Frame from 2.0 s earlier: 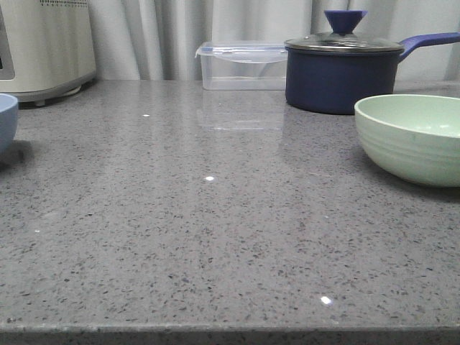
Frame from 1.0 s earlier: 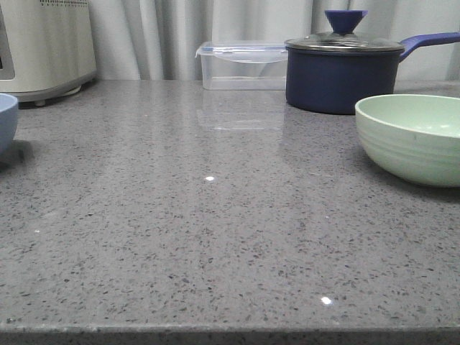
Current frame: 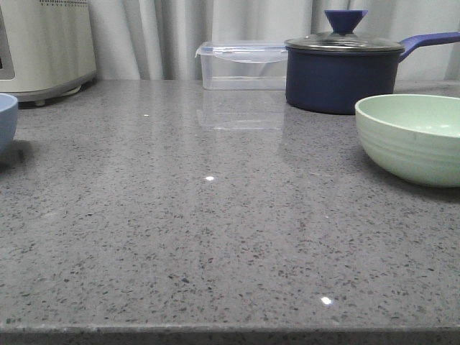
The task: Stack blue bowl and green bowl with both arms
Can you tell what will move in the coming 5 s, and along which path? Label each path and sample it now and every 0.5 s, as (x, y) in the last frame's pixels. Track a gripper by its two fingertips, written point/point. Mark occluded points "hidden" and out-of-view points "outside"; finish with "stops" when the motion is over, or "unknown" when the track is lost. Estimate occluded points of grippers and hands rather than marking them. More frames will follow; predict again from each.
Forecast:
green bowl: (434, 139) (434, 139) (434, 139) (434, 139) (434, 138) (437, 136) (418, 100) (279, 104) (224, 129) (220, 131) (218, 133)
robot's right gripper: outside outside outside outside outside outside outside (332, 89)/(335, 89) (273, 106)/(282, 106) (272, 77)/(293, 80) (321, 94)/(328, 95)

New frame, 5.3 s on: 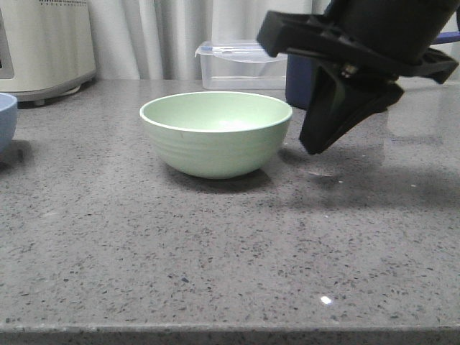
blue bowl: (3, 124) (3, 124) (3, 124) (3, 124) (3, 124) (3, 124) (6, 125) (10, 111) (79, 84) (150, 57) (189, 56)
robot's right gripper: (312, 136)/(312, 136) (292, 149)/(292, 149) (287, 145)/(287, 145) stops

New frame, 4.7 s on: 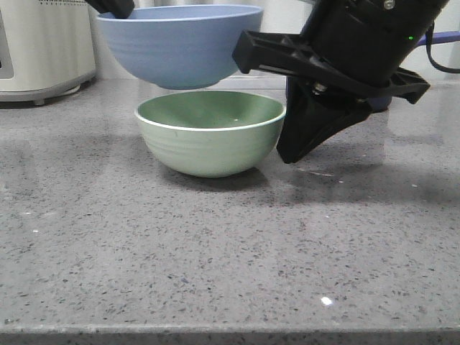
blue bowl: (180, 46) (196, 64) (204, 101) stops
robot's left gripper: outside outside (133, 3)/outside outside outside outside outside outside outside outside outside
robot's right gripper: (288, 147)/(288, 147) (288, 147)/(288, 147) (288, 147)/(288, 147) (318, 130)/(318, 130) (456, 82)/(456, 82) outside outside outside stops

